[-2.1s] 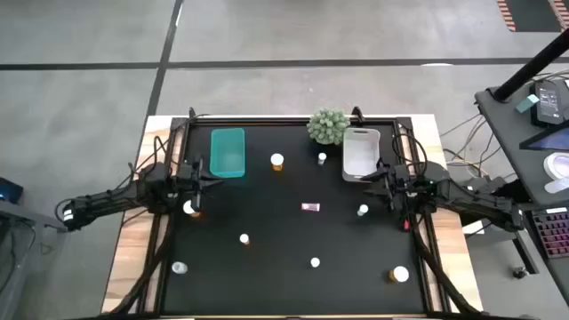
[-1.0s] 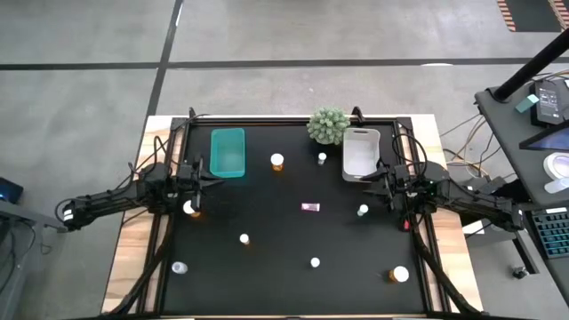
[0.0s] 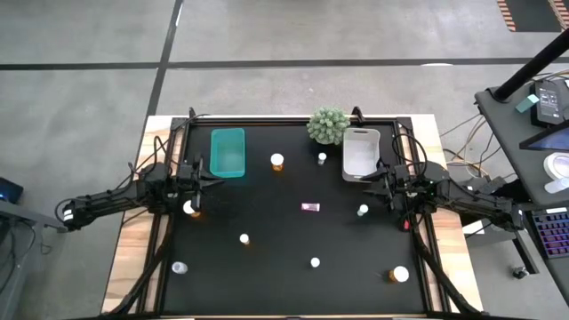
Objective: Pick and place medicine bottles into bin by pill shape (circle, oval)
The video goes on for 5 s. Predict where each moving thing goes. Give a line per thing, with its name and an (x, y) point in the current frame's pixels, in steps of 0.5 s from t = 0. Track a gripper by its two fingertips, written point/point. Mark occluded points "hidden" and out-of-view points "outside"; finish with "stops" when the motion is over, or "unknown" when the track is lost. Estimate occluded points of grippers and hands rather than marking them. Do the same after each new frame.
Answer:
left gripper: (225, 180)/(225, 181) (225, 180)/(225, 181) (225, 180)/(225, 181) (218, 175)/(218, 176) (210, 169)/(211, 171) (203, 164)/(204, 166) (204, 154)/(204, 156) (257, 153)/(257, 156) (277, 161)/(271, 170) (281, 159)/(275, 171) (284, 157)/(278, 172)
right gripper: (360, 179)/(363, 192) (360, 179)/(363, 192) (360, 179)/(363, 192) (360, 178)/(363, 191) (361, 177)/(363, 190) (361, 176)/(364, 188) (364, 173)/(365, 187) (371, 154)/(370, 166) (377, 145)/(373, 157) stops

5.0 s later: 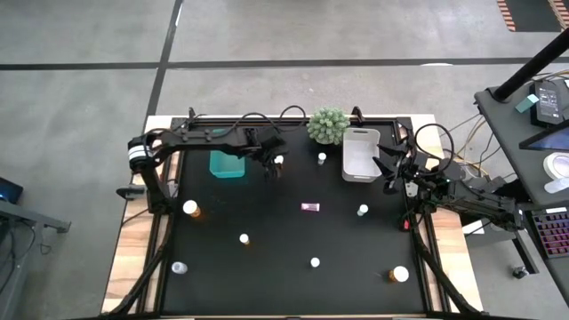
amber pill bottle with white cap: (277, 162) (277, 162) (278, 163) (281, 152) (264, 139) (246, 127) hidden hidden hidden hidden hidden
left gripper: (284, 157)/(278, 172) (284, 159)/(281, 174) (284, 161)/(280, 170) (285, 150)/(282, 159) (269, 137)/(265, 147) (251, 128)/(246, 137) (242, 133)/(238, 142) (240, 138)/(235, 146) stops

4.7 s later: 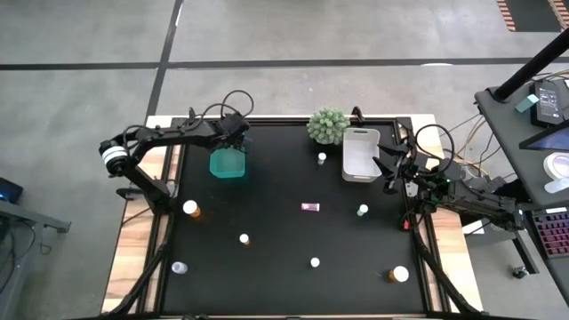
left gripper: (240, 138)/(234, 147) (241, 135)/(233, 149) (244, 133)/(235, 149) (251, 164)/(246, 188) (244, 182)/(246, 210) (234, 176)/(238, 202) (231, 169)/(233, 192) (229, 167)/(231, 189) (232, 169)/(235, 191) (234, 170)/(237, 191) (237, 172)/(240, 194)
right gripper: (377, 145)/(373, 157) (377, 145)/(373, 157) (377, 145)/(373, 157) (379, 144)/(375, 156) (377, 140)/(374, 151) (358, 133)/(357, 144) (326, 136)/(323, 147) (309, 160)/(307, 173) (310, 195)/(309, 210) (311, 199)/(311, 214) (311, 203)/(311, 212)

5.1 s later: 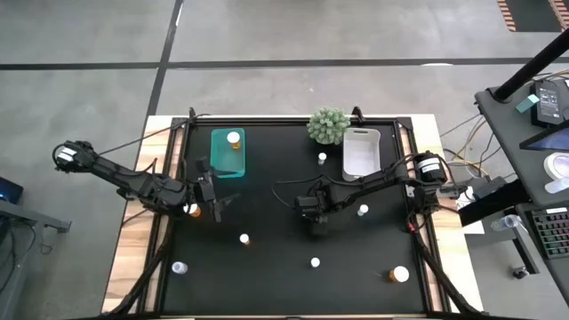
small pink bottle with white cap: hidden hidden hidden hidden hidden (300, 191) (299, 192) (299, 193) (294, 195) (290, 196) (285, 199)
left gripper: (238, 172)/(241, 195) (242, 174)/(247, 196) (242, 174)/(247, 196) (260, 181)/(261, 200) (277, 187)/(275, 205) (290, 192)/(285, 207) (294, 193)/(290, 205) (298, 195)/(294, 203) (294, 195)/(290, 203) (290, 195)/(286, 204) (286, 197)/(282, 206)
right gripper: (311, 204)/(311, 212) (313, 201)/(313, 209) (328, 185)/(328, 193) (317, 185)/(319, 194) (307, 186)/(310, 194) (300, 186)/(304, 195) (299, 187)/(304, 195) (299, 188)/(303, 195) (302, 184)/(305, 193) (306, 179)/(306, 191) (305, 179)/(304, 194)

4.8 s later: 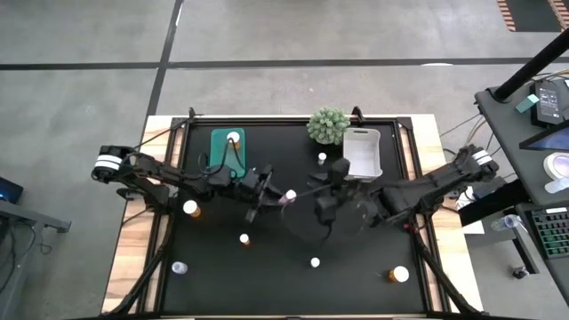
small pink bottle with white cap: (287, 197) (282, 202) (277, 206) (277, 206) (277, 205) (277, 204) (277, 204) (277, 203) (277, 203) (278, 201) (289, 191)
left gripper: (288, 196)/(284, 204) (283, 199)/(279, 208) (278, 202)/(275, 211) (276, 201)/(274, 210) (276, 201)/(274, 210) (276, 200)/(274, 210) (276, 200)/(274, 210) (276, 200)/(274, 209) (276, 199)/(274, 209) (277, 198)/(274, 209) (279, 192)/(275, 210)
right gripper: (308, 176)/(307, 189) (300, 183)/(301, 201) (292, 191)/(295, 212) (286, 196)/(291, 217) (285, 194)/(289, 214) (285, 190)/(287, 209) (286, 190)/(289, 213) (283, 192)/(286, 213) (279, 193)/(282, 211) (279, 196)/(282, 206) (289, 187)/(292, 196)

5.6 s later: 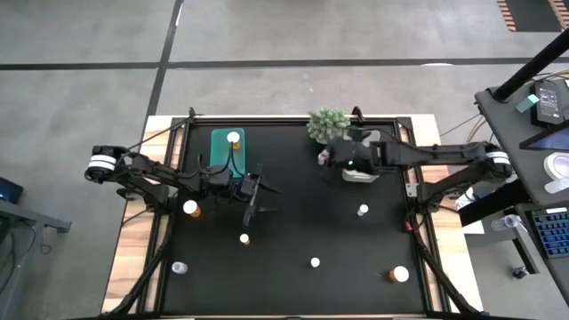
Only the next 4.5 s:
left gripper: (283, 193)/(278, 210) (282, 188)/(279, 206) (283, 183)/(281, 202) (284, 181)/(282, 199) (283, 189)/(276, 206) (264, 218)/(249, 228) (232, 227)/(215, 232) (207, 216)/(188, 221) (200, 208)/(185, 214) (202, 208)/(190, 215)
right gripper: (325, 151)/(326, 161) (346, 142)/(349, 152) (351, 144)/(355, 153) (351, 142)/(355, 154) (348, 136)/(348, 148) (340, 138)/(337, 148) (336, 140)/(333, 148) stops

